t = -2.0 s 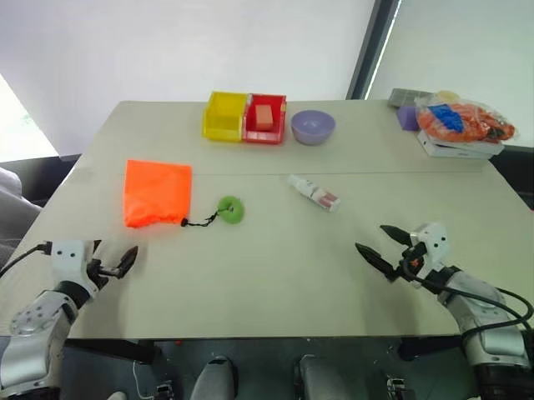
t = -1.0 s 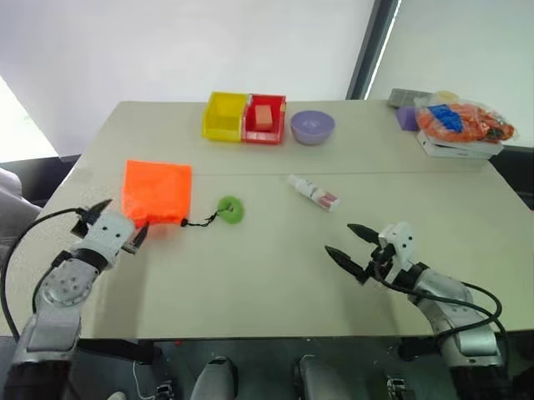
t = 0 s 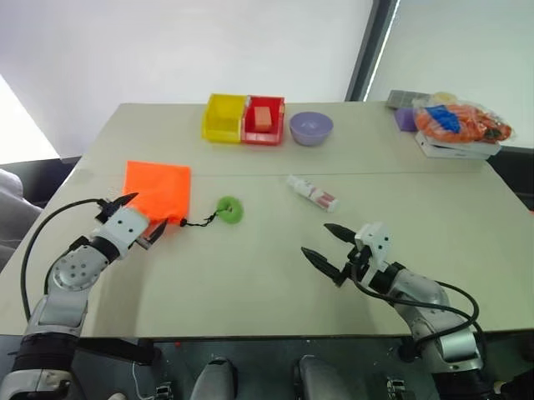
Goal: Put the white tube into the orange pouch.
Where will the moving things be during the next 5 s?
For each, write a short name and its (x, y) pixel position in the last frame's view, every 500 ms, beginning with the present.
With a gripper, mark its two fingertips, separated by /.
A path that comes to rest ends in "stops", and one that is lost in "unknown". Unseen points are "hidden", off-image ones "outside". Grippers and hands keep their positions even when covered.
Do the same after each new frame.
orange drawstring pouch: (158, 193) (158, 193) (158, 194) (160, 197) (162, 199) (157, 202) (157, 203) (159, 204) (158, 202) (160, 207) (167, 219)
white tube with pink label: (315, 193) (315, 193) (314, 193) (313, 193) (311, 193) (312, 193) (310, 195) (286, 213) (218, 238) (203, 224) (199, 220)
left gripper: (139, 193)/(168, 219) (129, 192)/(157, 218) (132, 193)/(157, 217) (149, 202)/(165, 217) (167, 212)/(174, 217) (150, 208)/(154, 210) (149, 209)/(153, 212) (154, 216)/(158, 218) (163, 215)/(167, 217) (179, 219)/(183, 221) (200, 231)/(203, 233)
right gripper: (300, 247)/(323, 224) (295, 247)/(317, 225) (293, 243)/(316, 221) (302, 226)/(325, 208) (312, 208)/(334, 194) (308, 206)/(327, 194) (310, 206)/(324, 197) (289, 227)/(301, 217) (224, 251)/(233, 239) (207, 236)/(216, 224) (205, 233)/(213, 221)

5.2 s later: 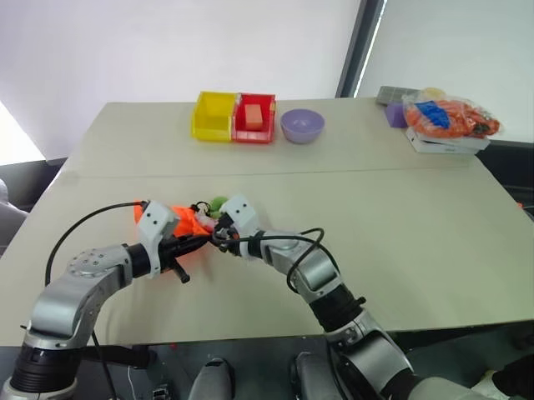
orange drawstring pouch: (169, 224) (172, 232) (171, 253) (168, 252) (170, 252) (172, 254) (178, 255) (183, 254) stops
white tube with pink label: (198, 219) (200, 223) (199, 240) (199, 233) (199, 233) (196, 244) (197, 247) (201, 245) stops
green drawstring ring: (221, 209) (223, 209) (222, 210) (222, 210) (222, 209) (221, 211) (221, 212) (221, 212) (220, 212) (220, 212) (238, 204)
left gripper: (209, 235)/(211, 238) (215, 232)/(218, 234) (224, 233)/(226, 235) (209, 246)/(211, 248) (203, 255)/(206, 258) (212, 259)/(214, 262) (220, 265)/(222, 268) (220, 267)/(223, 269) (210, 256)/(217, 263) (198, 240)/(211, 256) (191, 228)/(205, 243)
right gripper: (204, 232)/(211, 219) (205, 236)/(213, 223) (206, 252)/(212, 238) (205, 246)/(212, 233) (205, 245)/(212, 232) (202, 254)/(207, 240) (205, 258)/(209, 239) (220, 259)/(228, 231) (228, 237)/(242, 212) (220, 209)/(231, 196) (239, 204)/(242, 200)

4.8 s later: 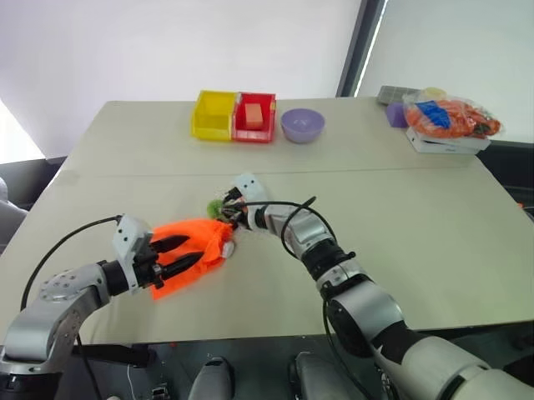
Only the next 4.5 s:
white tube with pink label: (203, 248) (203, 248) (203, 248) (205, 247) (204, 247) (204, 247) (205, 248) (209, 256) (206, 262) (205, 261)
green drawstring ring: (220, 212) (264, 193) (272, 185) (282, 173) (280, 173) (279, 173) (281, 173) (302, 162) (320, 170) (319, 208)
left gripper: (190, 237)/(204, 252) (192, 216)/(207, 228) (211, 192)/(226, 201) (226, 208)/(238, 224) (238, 210)/(244, 220) (239, 208)/(247, 220) (240, 213)/(244, 218) (241, 238)/(244, 243) (239, 257)/(242, 263) (204, 215)/(219, 233)
right gripper: (219, 210)/(223, 204) (270, 196)/(271, 193) (279, 186)/(281, 182) (288, 173)/(290, 169) (287, 173)/(290, 169) (285, 173)/(288, 170) (287, 173)/(290, 169) (309, 160)/(311, 157) (325, 168)/(327, 164) (323, 202)/(326, 200)

